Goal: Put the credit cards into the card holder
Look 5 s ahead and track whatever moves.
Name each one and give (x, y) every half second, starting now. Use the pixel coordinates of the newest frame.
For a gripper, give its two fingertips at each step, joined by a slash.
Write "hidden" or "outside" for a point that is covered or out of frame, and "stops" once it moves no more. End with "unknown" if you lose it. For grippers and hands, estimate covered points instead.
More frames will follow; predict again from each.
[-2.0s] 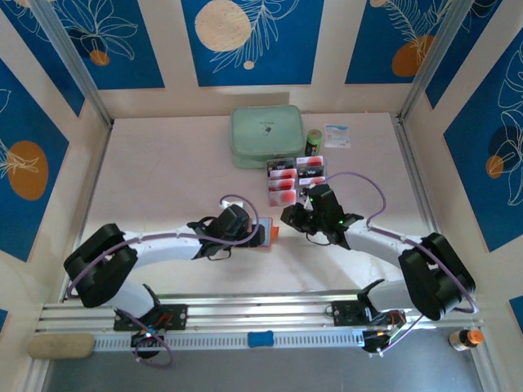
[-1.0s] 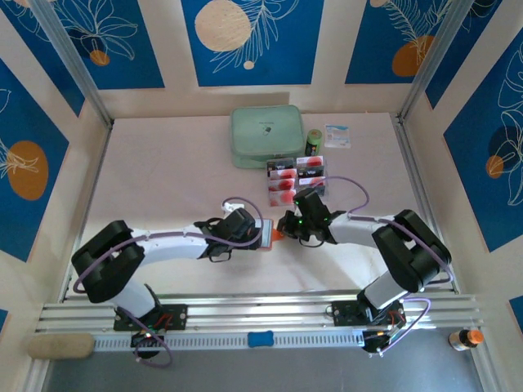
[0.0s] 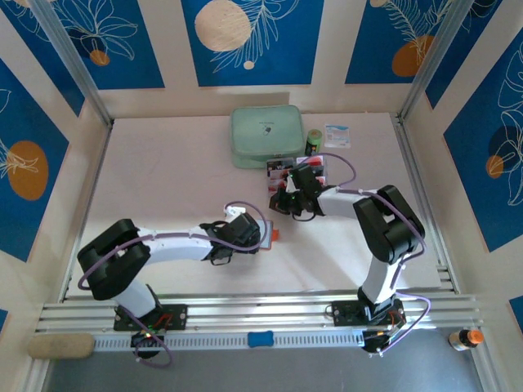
robot's left gripper: (224, 236)/(252, 239) (224, 236)/(252, 239) (226, 234)/(254, 235) (221, 226)/(249, 225) (248, 206)/(276, 205) (262, 213)/(288, 211) (256, 218)/(281, 214) (240, 225)/(266, 220) (235, 230)/(262, 227) (234, 232)/(261, 233) (235, 231)/(261, 234)
robot's right gripper: (271, 206)/(271, 206) (268, 197)/(268, 197) (257, 210)/(257, 210) (251, 218)/(251, 218) (266, 219)/(266, 219) (276, 227)/(276, 227) (272, 233)/(272, 233) (271, 232)/(271, 232) (272, 232)/(272, 232) (273, 222)/(273, 222) (272, 219)/(272, 219)

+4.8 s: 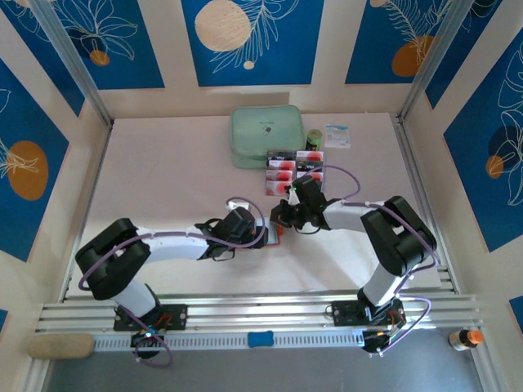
robot's left gripper: (235, 231)/(261, 233) (234, 231)/(261, 234) (233, 230)/(260, 234) (234, 230)/(256, 233) (233, 230)/(254, 233) (233, 231)/(253, 234) (233, 231)/(252, 234) (233, 231)/(253, 233) (228, 225)/(252, 227) (214, 221)/(238, 220) (212, 228)/(237, 229)
robot's right gripper: (272, 218)/(272, 218) (271, 221)/(271, 221) (267, 224)/(267, 224) (267, 221)/(268, 222) (265, 218)/(271, 221) (263, 218)/(272, 222) (261, 217)/(271, 222) (260, 218)/(269, 223) (252, 216)/(262, 220) (239, 217)/(249, 222) (239, 218)/(250, 224)

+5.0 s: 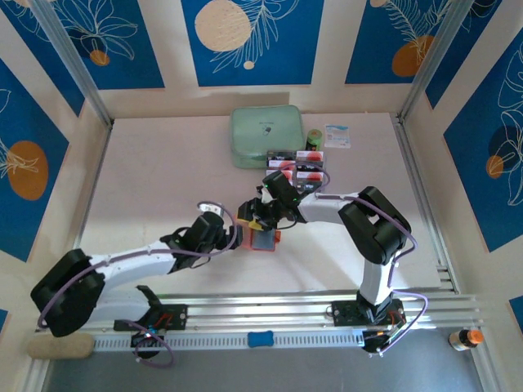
clear rack of red and black cards: (295, 173) (295, 173) (295, 173) (295, 173) (295, 173) (295, 173) (295, 173) (291, 180) (288, 183) (287, 184) (285, 185)
black credit card: (309, 186) (309, 186) (309, 186) hidden (309, 186) (309, 186) (309, 186) (302, 195) (297, 200) (293, 204) (290, 207)
robot's right gripper: (239, 218)/(250, 224) (242, 217)/(252, 222) (246, 221)/(250, 223) (263, 213)/(268, 215) (312, 165)/(325, 173) (325, 133)/(337, 145) (314, 138)/(321, 149) (311, 158)/(317, 166) (310, 176)/(317, 183) (289, 183)/(300, 183) (289, 200)/(296, 196)

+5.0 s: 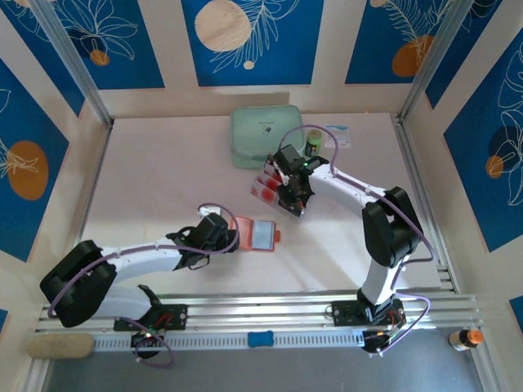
black credit card: (290, 207) (290, 207) (288, 206) (274, 209) (261, 211) (257, 217) (255, 223) (255, 229) (259, 231) (252, 224) (252, 227)
robot's right gripper: (289, 200)/(296, 196) (291, 200)/(296, 197) (291, 202)/(293, 201) (287, 200)/(287, 200) (267, 200)/(267, 200) (253, 220)/(253, 220) (251, 223)/(251, 223) (260, 221)/(260, 221) (264, 227)/(264, 227) (257, 221)/(257, 221) (258, 223)/(258, 223)

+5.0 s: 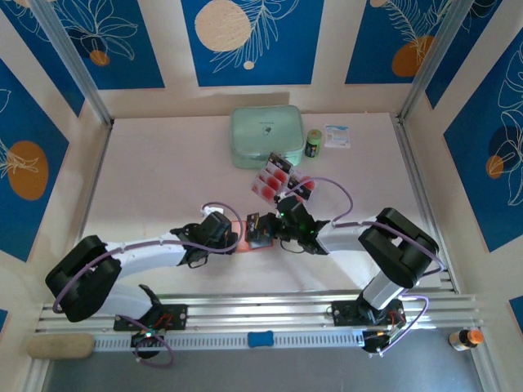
black credit card: (253, 227) (252, 229) (251, 231) (250, 233) (250, 234) (249, 234) (247, 235) (245, 235) (239, 237) (235, 238) (234, 238)
robot's left gripper: (202, 235)/(229, 238) (202, 235)/(229, 239) (202, 235)/(229, 239) (202, 235)/(229, 239) (202, 236)/(229, 239) (202, 235)/(229, 239) (202, 236)/(229, 239) (200, 235)/(227, 237) (199, 235)/(227, 237) (194, 230)/(222, 230) (189, 239)/(217, 238)
robot's right gripper: (258, 223)/(258, 223) (258, 224)/(258, 224) (257, 227)/(257, 227) (257, 229)/(257, 229) (258, 231)/(258, 231) (255, 233)/(255, 233) (247, 230)/(255, 233) (255, 224)/(256, 224) (245, 230)/(245, 230) (242, 231)/(242, 231) (245, 235)/(245, 235)

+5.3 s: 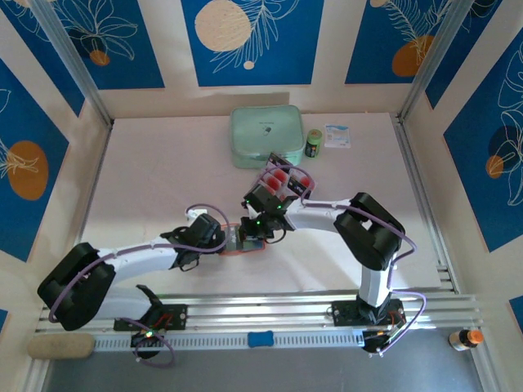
robot's right gripper: (243, 238)/(243, 238) (237, 240)/(237, 240) (238, 234)/(238, 234) (238, 233)/(238, 233) (234, 234)/(234, 234) (251, 228)/(264, 226) (266, 231)/(269, 231) (274, 232)/(275, 232) (267, 222)/(268, 222) (248, 231)/(248, 231) (247, 234)/(247, 234)

